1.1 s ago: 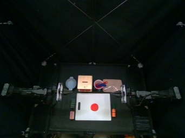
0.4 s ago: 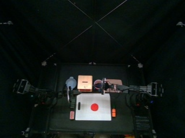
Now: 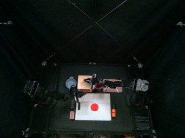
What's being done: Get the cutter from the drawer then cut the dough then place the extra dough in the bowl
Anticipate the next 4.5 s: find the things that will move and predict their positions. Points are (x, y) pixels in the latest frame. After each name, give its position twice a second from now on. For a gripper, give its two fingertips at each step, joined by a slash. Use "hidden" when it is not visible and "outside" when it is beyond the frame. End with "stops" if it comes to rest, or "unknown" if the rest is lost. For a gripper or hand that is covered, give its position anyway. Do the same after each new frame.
wooden drawer with red front: (85, 86) (85, 86) (85, 86) (85, 86) (85, 86) (85, 86) (85, 86) (85, 86) (85, 89) (85, 91)
left gripper: (87, 93)/(87, 93) (86, 91)/(87, 92) (85, 91)/(87, 93) (85, 91)/(87, 93) (84, 91)/(87, 92) (85, 91)/(87, 91) (85, 91)/(86, 91) (85, 91)/(86, 91) (85, 94)/(86, 94) (85, 96)/(86, 97)

